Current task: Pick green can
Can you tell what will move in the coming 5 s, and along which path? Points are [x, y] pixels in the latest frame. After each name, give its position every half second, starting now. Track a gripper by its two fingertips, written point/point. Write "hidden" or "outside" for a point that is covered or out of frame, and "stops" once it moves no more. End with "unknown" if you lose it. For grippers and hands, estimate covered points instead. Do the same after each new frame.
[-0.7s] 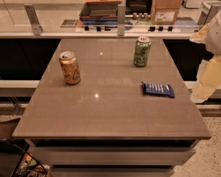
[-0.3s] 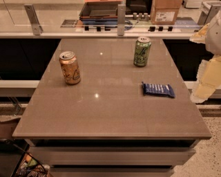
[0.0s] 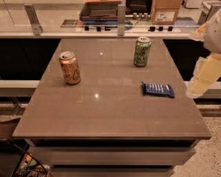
robot gripper: [190, 95]/[189, 37] [180, 86]/[186, 33] [170, 76]/[182, 30] [163, 71]/[178, 30] [160, 69]/[175, 32] [154, 68]/[172, 34] [147, 67]/[167, 36] [140, 65]/[161, 37] [136, 63]/[154, 40] [135, 59]/[146, 45] [135, 57]/[142, 48]

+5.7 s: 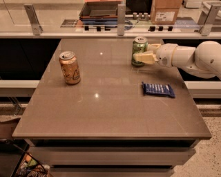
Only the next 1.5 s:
green can: [139, 52] [140, 48] [142, 39] [143, 32]
robot gripper: [134, 56]/[140, 48] [135, 53]/[141, 44] [136, 45]/[142, 36] [137, 38]/[143, 28]

